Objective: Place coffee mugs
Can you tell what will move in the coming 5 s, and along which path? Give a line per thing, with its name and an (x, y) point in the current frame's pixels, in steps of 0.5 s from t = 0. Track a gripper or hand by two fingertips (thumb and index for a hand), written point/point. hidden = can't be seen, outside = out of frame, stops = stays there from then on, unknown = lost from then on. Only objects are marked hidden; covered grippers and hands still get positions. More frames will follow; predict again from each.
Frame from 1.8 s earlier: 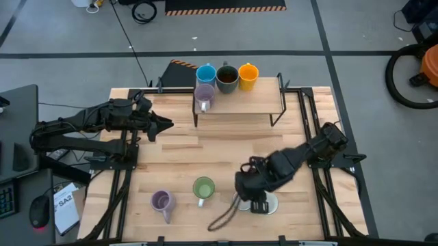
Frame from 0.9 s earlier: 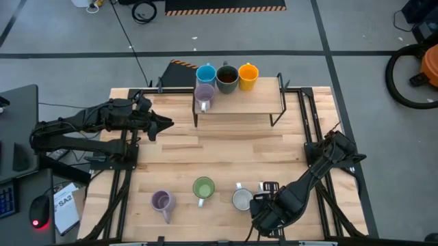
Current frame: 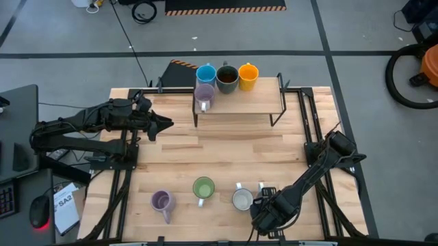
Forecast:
gray-green mug with white interior: (268, 201) (268, 201) (268, 197) (268, 188) (269, 168) (268, 142) (268, 117) hidden (267, 87) (267, 83) (268, 78)
robot's left gripper: (172, 120)/(174, 123) (172, 120)/(174, 123) (172, 120)/(174, 123) (172, 120)/(174, 123) (172, 120)/(174, 123) (172, 118)/(174, 121) (172, 114)/(174, 118) (173, 111)/(175, 114) stops
robot's right gripper: (269, 222)/(268, 213) (269, 219)/(268, 213) (270, 212)/(269, 210) (272, 201)/(271, 199) (271, 181)/(271, 180) (272, 158)/(271, 157) (269, 132)/(268, 130) (273, 112)/(272, 110) (272, 101)/(271, 100) (269, 96)/(268, 95) (271, 91)/(271, 89)

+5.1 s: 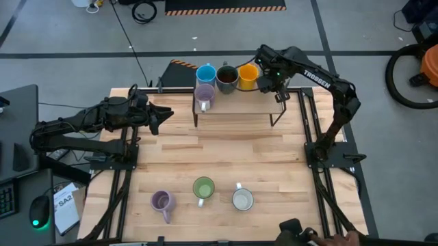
human hand: (322, 245)/(310, 235) (322, 243)/(311, 231) (319, 240)/(309, 226) (317, 240)/(307, 223) (319, 242)/(310, 226) (326, 244)/(316, 232) (330, 245)/(323, 239) outside outside outside outside
robot's left gripper: (172, 109)/(174, 112) (172, 109)/(174, 112) (172, 109)/(174, 113) (172, 109)/(174, 113) (173, 112)/(175, 115) (173, 112)/(175, 115) (175, 116)/(176, 118) (175, 115)/(176, 118) (176, 114)/(175, 118) (177, 124)/(175, 127) (193, 153)/(193, 156)
robot's right gripper: (271, 89)/(271, 87) (272, 87)/(271, 85) (271, 86)/(271, 84) (271, 87)/(270, 83) (270, 88)/(269, 83) (272, 85)/(271, 79) (272, 81)/(272, 74) (269, 83)/(269, 76) (261, 87)/(262, 80) (238, 103)/(239, 98) (237, 130)/(238, 124)

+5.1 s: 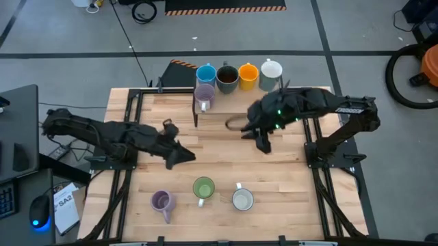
robot's left gripper: (195, 156)/(196, 159) (205, 180)/(208, 183) (207, 192)/(211, 196) (210, 202)/(213, 206) (223, 206)/(226, 211) (233, 204)/(235, 209) (207, 206)/(208, 212) (202, 204)/(202, 210) (201, 219)/(204, 223) (165, 238)/(166, 244) (164, 230)/(165, 236)
robot's right gripper: (241, 138)/(241, 132) (258, 166)/(257, 159) (267, 178)/(265, 170) (270, 182)/(267, 175) (273, 175)/(272, 167) (278, 171)/(276, 164) (280, 165)/(279, 157) (277, 168)/(275, 161) (276, 170)/(274, 162) (275, 169)/(274, 162) (271, 169)/(270, 161)

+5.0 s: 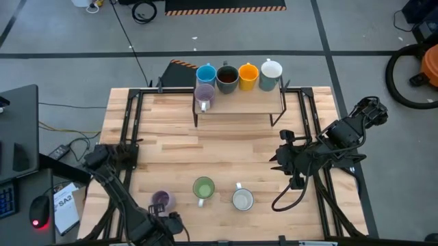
purple mug: (163, 204) (165, 202) (167, 200) (168, 198) stops
robot's left gripper: (164, 230)/(165, 236) (165, 226)/(166, 232) (178, 205)/(180, 210) (187, 192)/(188, 197) (182, 197)/(183, 202) (166, 201)/(165, 207) (153, 197)/(149, 200) (152, 199)/(147, 201) (159, 200)/(151, 205) (160, 197)/(152, 199) (162, 196)/(156, 197)
robot's right gripper: (271, 169)/(270, 161) (271, 169)/(270, 162) (273, 172)/(271, 164) (273, 172)/(271, 165) (274, 174)/(272, 166) (272, 174)/(270, 166) (267, 166)/(266, 159) (261, 166)/(262, 159) (259, 160)/(260, 154) stops

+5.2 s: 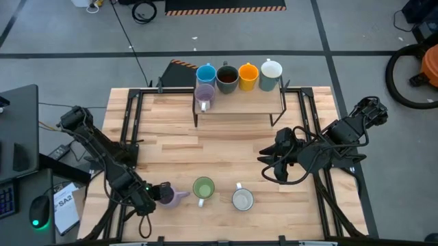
purple mug: (170, 197) (172, 191) (178, 174) (188, 158) (193, 157) (188, 163) (185, 163) stops
robot's left gripper: (162, 198)/(157, 199) (159, 200)/(157, 201) (173, 184)/(172, 186) (188, 163)/(188, 165) (188, 164)/(188, 165) (178, 168)/(177, 169) (175, 166)/(173, 167) (177, 164)/(172, 167) (176, 164)/(173, 171) (169, 159)/(175, 163) (170, 158)/(176, 158)
robot's right gripper: (258, 159)/(260, 153) (257, 159)/(259, 153) (255, 157)/(257, 152) (255, 158)/(257, 152) (254, 155)/(255, 149) (251, 157)/(252, 151) (250, 157)/(251, 151) (250, 157)/(251, 151) (249, 156)/(250, 150) (248, 153)/(248, 146) (248, 157)/(248, 150)

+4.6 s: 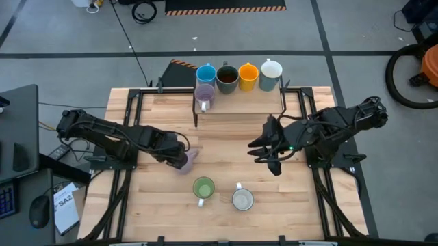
robot's left gripper: (168, 157)/(174, 160) (169, 159)/(176, 159) (172, 163)/(178, 164) (174, 162)/(177, 163) (176, 157)/(177, 158) (179, 155)/(179, 156) (180, 153)/(179, 156) (181, 149)/(180, 156) (181, 143)/(183, 149) (183, 158)/(188, 160) (183, 174)/(187, 175)
robot's right gripper: (248, 153)/(248, 146) (249, 159)/(248, 152) (250, 161)/(248, 154) (248, 160)/(247, 153) (246, 157)/(246, 150) (245, 151)/(245, 145) (244, 150)/(245, 143) (244, 147)/(245, 141) (245, 151)/(245, 144) (258, 145)/(257, 138) (264, 145)/(263, 138)

